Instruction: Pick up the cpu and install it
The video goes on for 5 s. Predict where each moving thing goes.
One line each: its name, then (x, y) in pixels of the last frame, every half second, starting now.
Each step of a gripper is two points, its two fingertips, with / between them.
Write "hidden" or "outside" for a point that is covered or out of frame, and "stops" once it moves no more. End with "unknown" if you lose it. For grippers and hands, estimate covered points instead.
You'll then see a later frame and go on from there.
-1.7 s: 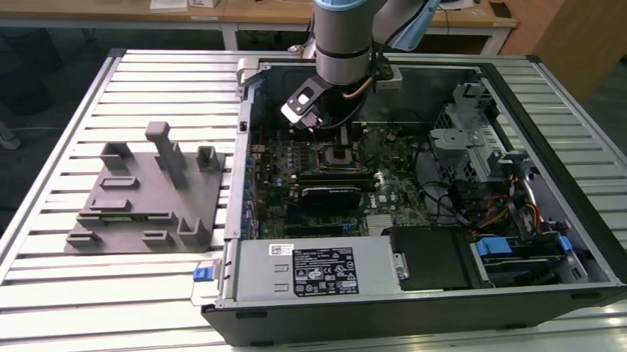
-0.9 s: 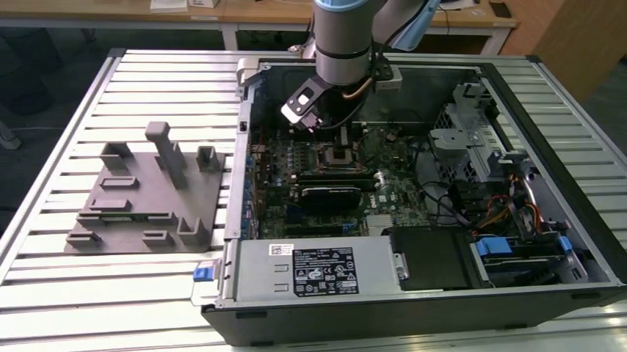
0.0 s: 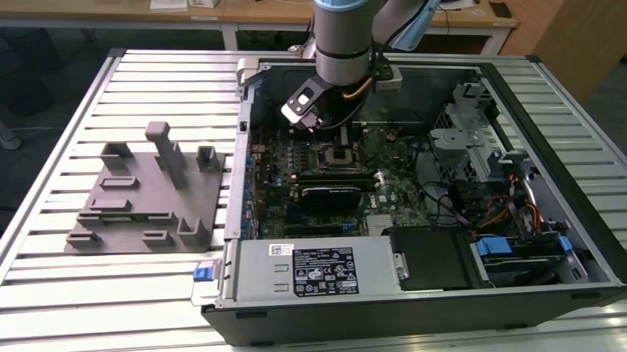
gripper: (337, 160)/(337, 160) (338, 158)/(338, 158) (339, 153)/(339, 153) (340, 146)/(340, 145) (341, 140)/(341, 139) (342, 138)/(342, 138) (344, 138)/(344, 137) (354, 138)/(354, 137) (366, 137)/(366, 137) (376, 137)/(376, 137) (385, 137)/(385, 137)

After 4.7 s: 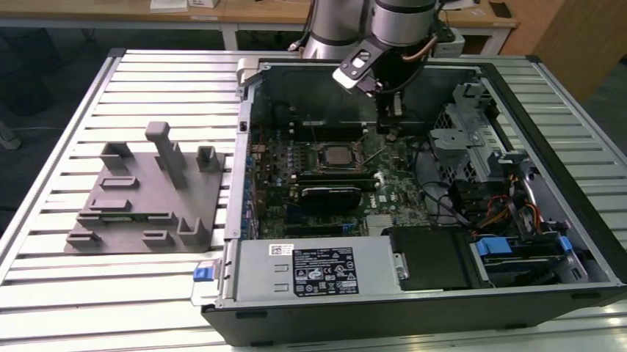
metal CPU socket lever: (374, 154) (374, 154) (374, 154) (374, 154) (372, 152) (369, 150) (367, 148) (364, 146) stops
gripper: (380, 137)/(379, 137) (388, 137)/(388, 137) (391, 139)/(391, 139) (390, 142)/(390, 142) (390, 143)/(390, 143) (387, 144)/(387, 143) (383, 144)/(383, 143) (373, 144)/(373, 143) (365, 143)/(365, 143) stops

